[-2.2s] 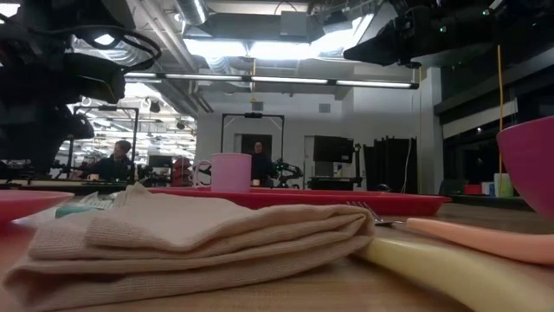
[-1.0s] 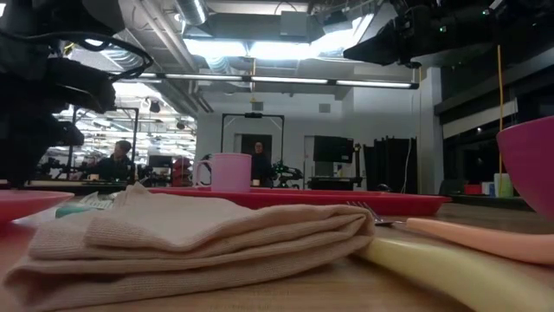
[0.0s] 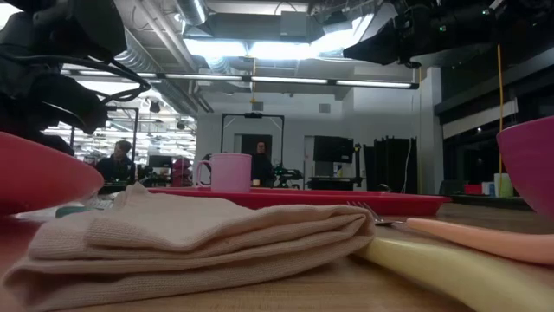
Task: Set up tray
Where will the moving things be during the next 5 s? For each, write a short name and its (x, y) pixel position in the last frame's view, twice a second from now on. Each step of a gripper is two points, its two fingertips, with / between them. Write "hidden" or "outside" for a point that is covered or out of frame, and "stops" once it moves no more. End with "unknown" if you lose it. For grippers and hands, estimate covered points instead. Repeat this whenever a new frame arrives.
pink plate: (26, 173) (24, 186) (21, 198) (19, 208) (19, 208) (19, 208) (18, 208) (14, 207) (8, 197) (12, 167) (39, 118)
robot's left gripper: outside outside (7, 193)/outside (39, 174)/(15, 166) (40, 185)/(17, 180) (20, 202)/outside (0, 204)/outside outside outside outside (7, 102)/(7, 102)

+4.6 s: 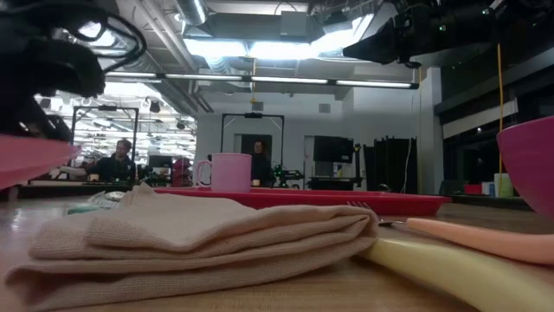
pink plate: (13, 161) (50, 125) (82, 144) (97, 135) (170, 102) (231, 84) (246, 118) (270, 141) (276, 154) (283, 168) (287, 179)
robot's left gripper: outside (20, 97)/(20, 97) (64, 102)/(64, 102) (59, 100)/(59, 100) (110, 85)/(110, 85) (167, 69)/(167, 69) (177, 104)/(177, 103) (211, 124)/(211, 124) (236, 151)/(236, 151) (232, 165)/(232, 165) (228, 171)/(228, 171)

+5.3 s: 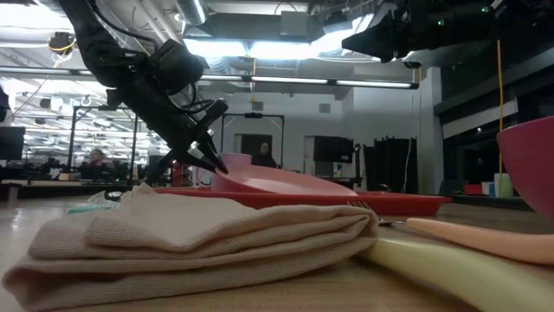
pink plate: (285, 182) (283, 186) (283, 186) (290, 195) (290, 195) (290, 195) (292, 195) (300, 195) (304, 195) stops
robot's left gripper: (225, 173)/(225, 173) (224, 174)/(226, 172) (222, 176)/(228, 171) (221, 175)/(228, 170) (230, 134)/(232, 132) (217, 145)/(213, 151) (221, 169)/(214, 177) (239, 181)/(232, 189) (244, 161)/(239, 168) (228, 110)/(228, 110) (216, 82)/(216, 82)
robot's right gripper: (340, 38)/(340, 39) (340, 38)/(340, 39) (340, 38)/(340, 39) (340, 36)/(340, 37) (340, 36)/(340, 37) (345, 60)/(345, 62) (345, 60)/(345, 61) (345, 60)/(345, 61) (345, 60)/(345, 61) (351, 75)/(350, 75) (357, 118)/(357, 118)

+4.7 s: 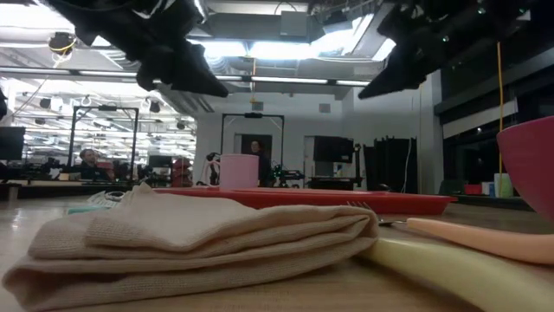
robot's left gripper: (226, 94)/(226, 94) (205, 83)/(205, 83) (200, 90)/(200, 90) (199, 95)/(198, 95) stops
robot's right gripper: (357, 91)/(357, 91) (364, 132)/(363, 132) (373, 178)/(365, 174) (373, 197)/(364, 190) (361, 195)/(352, 187) (361, 195)/(352, 188) (362, 204)/(353, 196) (360, 204)/(353, 197) (358, 197)/(357, 196) (365, 197)/(365, 197) (366, 198)/(366, 197)

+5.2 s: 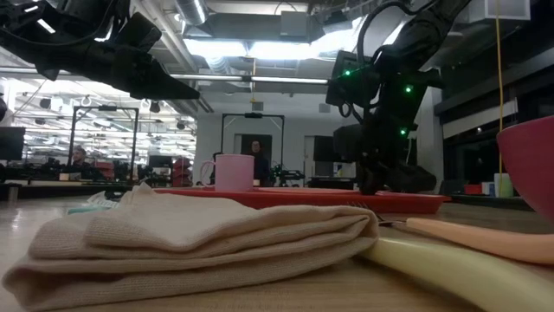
pink plate: (307, 194) (307, 194) (315, 194) (316, 194) (318, 192) (321, 188) (324, 184) (316, 179) (294, 175) (271, 171) (264, 172)
robot's right gripper: (366, 198)/(365, 197) (368, 198)/(368, 197) (376, 197)/(376, 196) (378, 197)/(377, 196) (379, 197)/(378, 196) (376, 197)/(376, 196) (374, 193)/(374, 193) (357, 168)/(357, 168) (336, 163)/(335, 163) (329, 163)/(328, 163) (325, 177)/(325, 177)

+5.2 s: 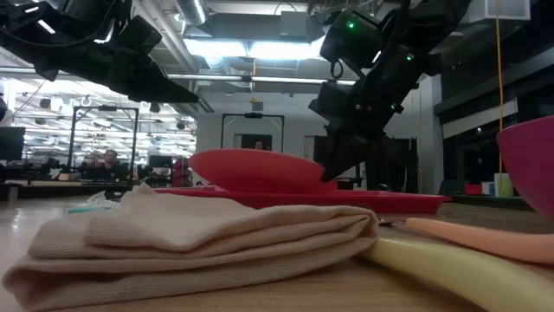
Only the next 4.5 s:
pink plate: (263, 172) (262, 171) (262, 172) (258, 182) (256, 190) (255, 195) stops
robot's right gripper: (322, 176)/(322, 176) (317, 175)/(317, 174) (320, 177)/(317, 175) (320, 177)/(317, 174) (320, 178)/(314, 173) (318, 172)/(310, 166) (318, 116)/(313, 111) (332, 104)/(332, 104) (356, 93)/(355, 93) (405, 80)/(405, 80)

